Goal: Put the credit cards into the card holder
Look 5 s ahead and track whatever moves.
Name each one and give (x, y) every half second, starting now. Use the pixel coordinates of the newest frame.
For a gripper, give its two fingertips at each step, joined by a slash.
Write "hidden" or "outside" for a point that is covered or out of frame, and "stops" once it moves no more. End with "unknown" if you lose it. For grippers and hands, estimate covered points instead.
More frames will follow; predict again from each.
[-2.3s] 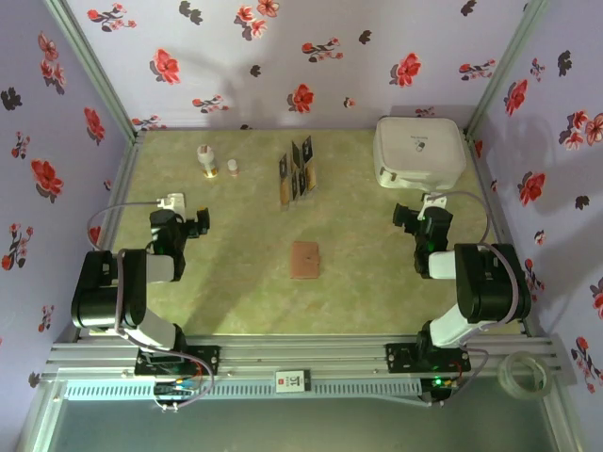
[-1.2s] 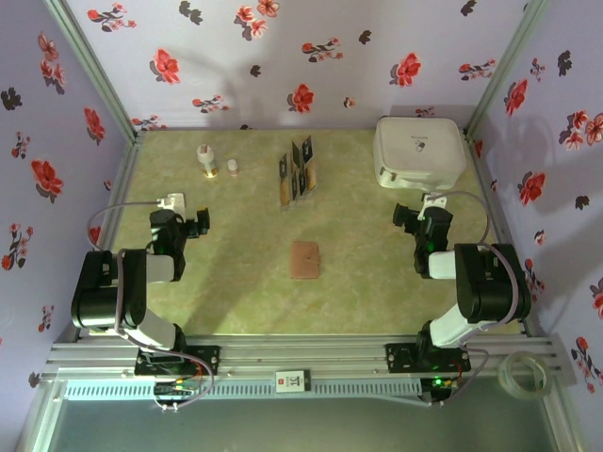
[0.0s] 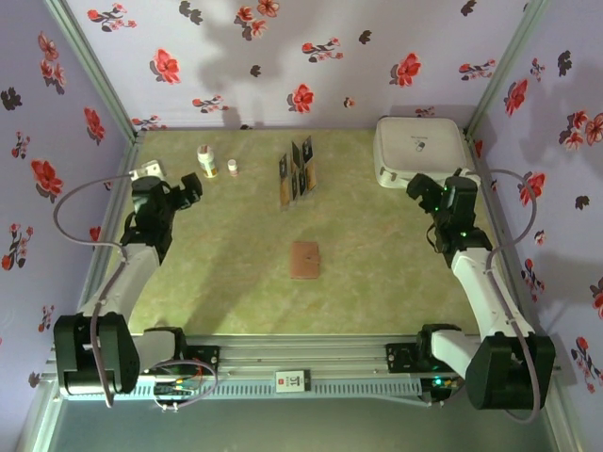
robot's left gripper: (158, 189)/(190, 177) (217, 225)/(247, 215) (248, 248)/(277, 242) (260, 250)/(289, 244) (263, 250)/(291, 244) (264, 252)/(292, 246) (268, 254)/(296, 249) (271, 255)/(299, 250) (255, 244)/(283, 236) (253, 244)/(281, 237) (270, 249)/(297, 241)
robot's right gripper: (420, 181)/(447, 200) (356, 236)/(380, 244) (331, 260)/(346, 266) (317, 268)/(327, 271) (315, 268)/(324, 272) (311, 269)/(319, 273) (308, 270)/(311, 271) (306, 269)/(306, 269) (307, 264)/(307, 264) (311, 258)/(312, 258) (308, 266)/(315, 269)

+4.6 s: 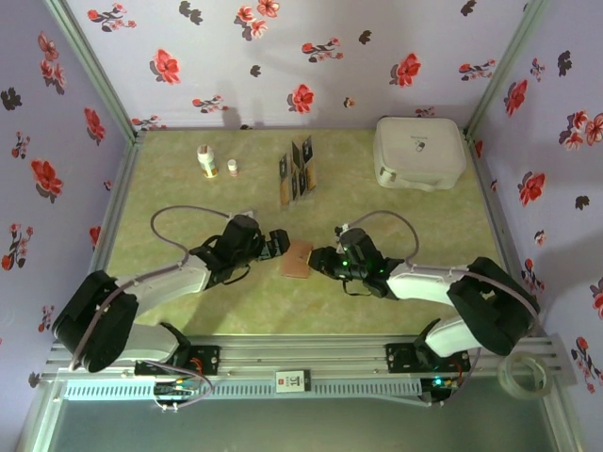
brown leather card holder: (297, 259) (298, 259) (296, 259) (299, 257) (299, 257) (298, 256) (292, 244) (286, 231) stops
robot's left gripper: (256, 245)/(284, 237) (271, 249)/(298, 241) (279, 251)/(303, 242) (295, 244)/(312, 235) (297, 246)/(307, 240) (298, 244)/(299, 243) (291, 227)/(292, 226) (279, 217)/(280, 216) stops
robot's right gripper: (309, 259)/(315, 262) (308, 266)/(314, 269) (307, 267)/(309, 268) (308, 269)/(308, 270) (307, 269)/(308, 269) (306, 268)/(308, 269) (307, 237)/(323, 242) (293, 232)/(313, 233) (287, 229)/(305, 229) (303, 231)/(319, 232) (323, 234)/(339, 237)

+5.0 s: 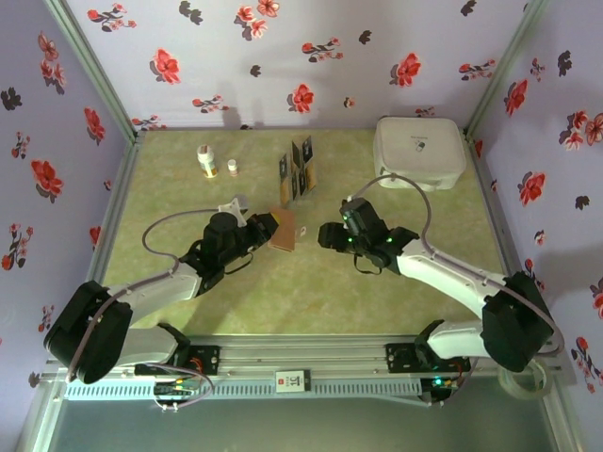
brown leather card holder: (283, 230) (283, 230) (284, 236) (285, 247) (286, 253) (289, 256) (292, 255) (296, 255) stops
robot's left gripper: (277, 219)/(278, 218) (277, 219)/(278, 218) (276, 227)/(277, 226) (276, 244)/(286, 236) (270, 248)/(281, 240) (259, 242)/(275, 233) (263, 252)/(284, 246) (261, 253)/(285, 249) (270, 250)/(284, 248) stops
robot's right gripper: (324, 234)/(340, 237) (303, 227)/(315, 230) (303, 229)/(303, 229) (291, 226)/(291, 226) (294, 229)/(294, 229) (306, 237)/(306, 237) (324, 241)/(324, 241) (336, 251)/(336, 251) (335, 252)/(342, 254) (323, 236)/(329, 238) (317, 258)/(320, 259)

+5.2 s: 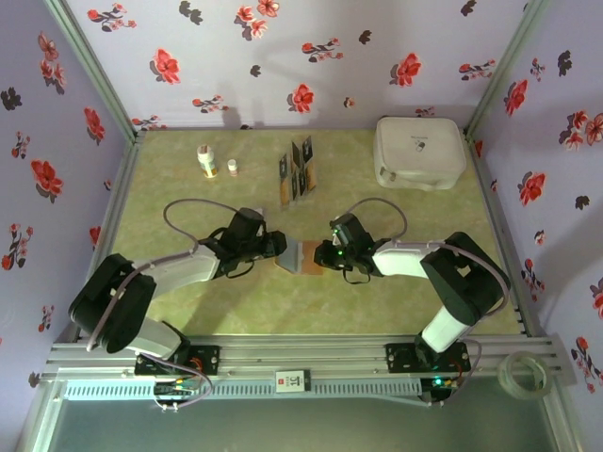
robot's left gripper: (270, 243)/(283, 241) (271, 241)/(279, 238) (277, 237)/(277, 237) (288, 235)/(288, 235) (272, 240)/(272, 240) (260, 248)/(270, 246) (247, 252)/(263, 251) (246, 255)/(264, 255) (248, 238)/(268, 237) (267, 236)/(284, 234) (272, 244)/(287, 242)
robot's right gripper: (316, 257)/(319, 258) (316, 257)/(318, 257) (314, 256)/(317, 256) (311, 254)/(313, 254) (323, 246)/(326, 248) (303, 244)/(307, 245) (304, 255)/(308, 256) (303, 255)/(308, 255) (300, 241)/(304, 241) (309, 240)/(312, 240) (311, 243)/(314, 244)

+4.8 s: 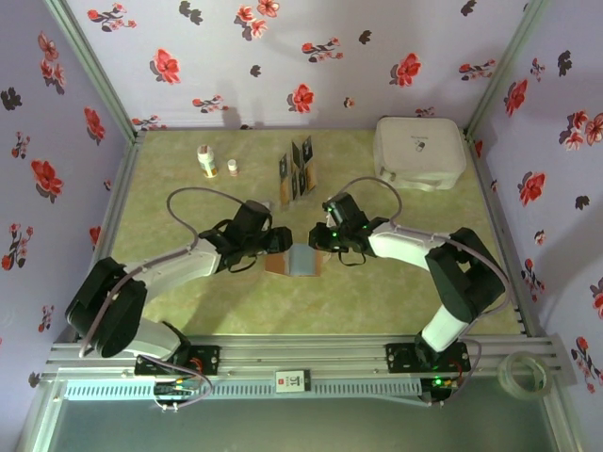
robot's left gripper: (273, 239)/(289, 237) (269, 253)/(283, 253) (269, 255)/(283, 255) (269, 255)/(284, 255) (268, 253)/(286, 254) (271, 255)/(289, 256) stops
robot's right gripper: (311, 241)/(314, 242) (310, 244)/(315, 245) (310, 246)/(314, 246) (306, 243)/(311, 244) (306, 246)/(310, 247) (305, 246)/(309, 247) (301, 249)/(305, 250) (300, 249)/(305, 250) (296, 246)/(306, 248) stops

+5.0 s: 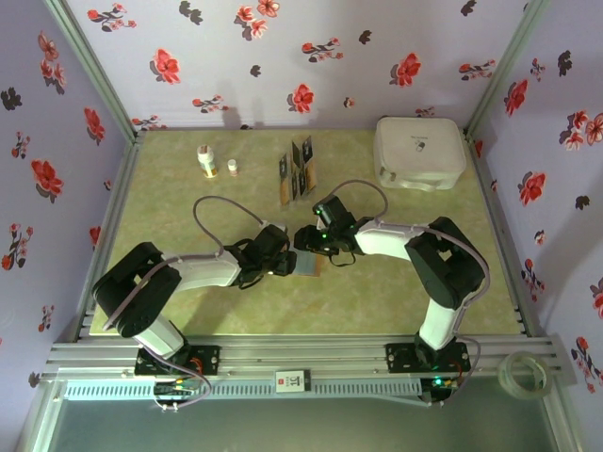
robot's left gripper: (273, 256)/(291, 259) (272, 255)/(292, 259) (242, 240)/(274, 241) (226, 249)/(258, 246) (228, 253)/(260, 251) (231, 248)/(263, 247) (229, 244)/(260, 241) (234, 223)/(265, 220) (235, 223)/(266, 219) (233, 229)/(263, 225) (230, 238)/(260, 234)
robot's right gripper: (297, 244)/(310, 247) (293, 242)/(305, 245) (278, 238)/(290, 241) (269, 245)/(281, 249) (273, 234)/(286, 236) (315, 217)/(331, 219) (326, 178)/(341, 180) (319, 165)/(332, 168) (314, 173)/(326, 175) (310, 170)/(322, 172) (297, 167)/(306, 167)

